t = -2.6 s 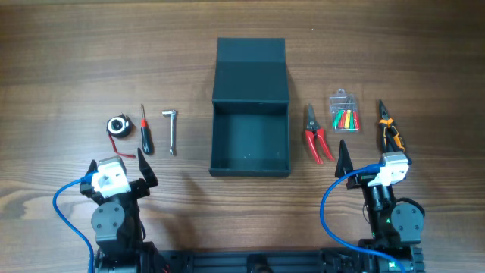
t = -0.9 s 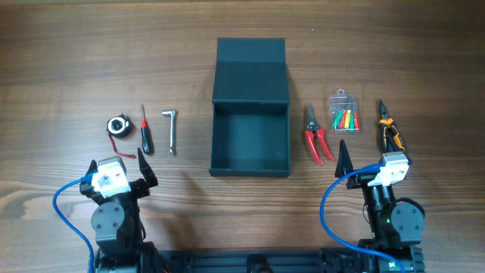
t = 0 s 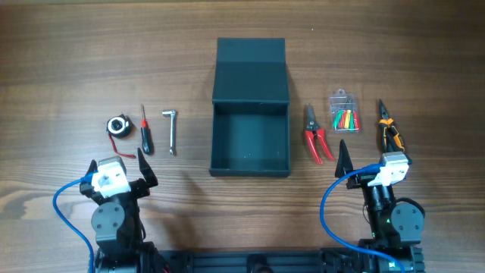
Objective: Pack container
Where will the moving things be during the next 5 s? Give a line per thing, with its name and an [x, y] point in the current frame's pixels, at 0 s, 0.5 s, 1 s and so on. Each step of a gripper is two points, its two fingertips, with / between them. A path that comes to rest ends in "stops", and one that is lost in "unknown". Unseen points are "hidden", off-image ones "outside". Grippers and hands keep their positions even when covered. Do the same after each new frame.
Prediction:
robot's right gripper: [343, 142]/[384, 136] [343, 142]/[384, 136] [343, 142]/[384, 136] [351, 136]/[396, 131] [346, 128]/[384, 127] [364, 59]/[411, 59] [382, 74]/[434, 75] [370, 91]/[417, 90] [361, 110]/[402, 107] [341, 118]/[376, 116] [334, 112]/[368, 110]

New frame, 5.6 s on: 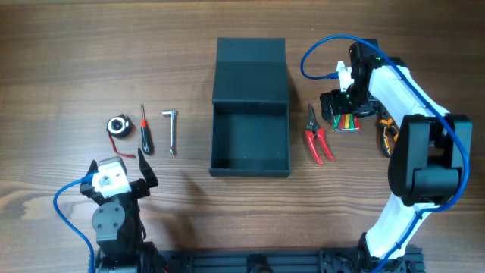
clear pack of colorful screwdrivers: [344, 113] [345, 113] [347, 112] [349, 104] [330, 86] [303, 103] [274, 128] [269, 140] [268, 141] stops
robot's right gripper: [324, 116]/[356, 112] [329, 118]/[361, 115] [335, 118]/[357, 117] [334, 117]/[355, 116] [326, 80]/[351, 77] [243, 133]/[270, 128] [242, 144]/[267, 143] [258, 143]/[281, 144] [248, 139]/[275, 140] [307, 93]/[343, 92] [394, 102]/[433, 109]

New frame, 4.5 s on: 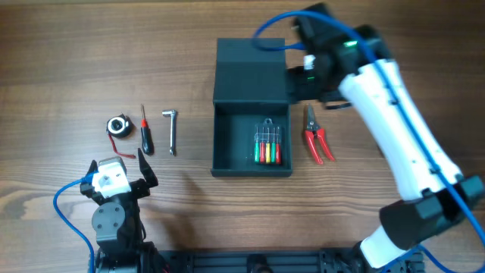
orange and black pliers: [390, 132] [390, 132] [390, 132] [390, 132] [389, 132] [387, 132] [388, 128] [394, 118] [393, 126] [391, 126] [388, 126]
robot's right gripper: [295, 94]/[331, 93] [398, 98]/[437, 106] [378, 126]/[414, 129] [368, 132]/[401, 136] [368, 135]/[399, 139] [372, 136]/[393, 139] [375, 135]/[392, 138] [383, 122]/[400, 126] [378, 116]/[409, 123] [371, 122]/[402, 128] [378, 123]/[391, 125]

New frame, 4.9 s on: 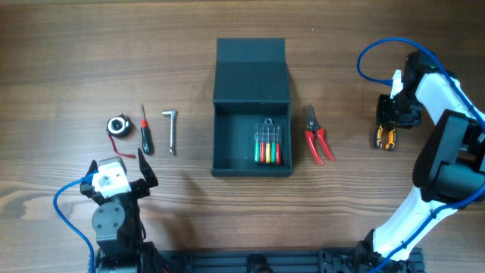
orange and black pliers: [388, 126] [388, 126] [391, 121] [333, 111] [290, 115] [267, 137] [267, 143] stops
robot's right gripper: [378, 123]/[391, 125] [379, 122]/[391, 125] [383, 115]/[395, 118] [354, 89]/[368, 90] [262, 123]/[276, 119] [250, 130]/[264, 129] [255, 143]/[269, 142] [263, 139]/[276, 138] [256, 129]/[276, 126] [318, 85]/[345, 81] [311, 142]/[337, 137]

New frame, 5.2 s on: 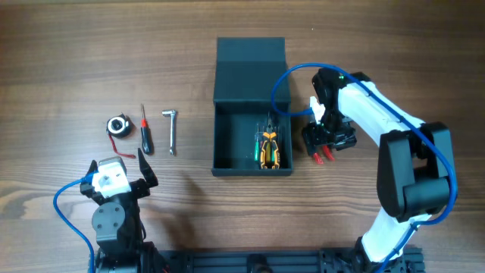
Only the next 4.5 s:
red-handled snips: [316, 136] [316, 136] [316, 137] [314, 138] [317, 120] [298, 113] [265, 127] [266, 139] [268, 143] [269, 144]
robot's right gripper: [310, 154]/[335, 150] [305, 147]/[331, 142] [312, 148]/[321, 146] [309, 148]/[319, 147] [312, 133]/[323, 131] [293, 118]/[305, 116] [255, 133]/[267, 132] [256, 141]/[267, 140] [262, 153]/[273, 152] [255, 156]/[283, 153]

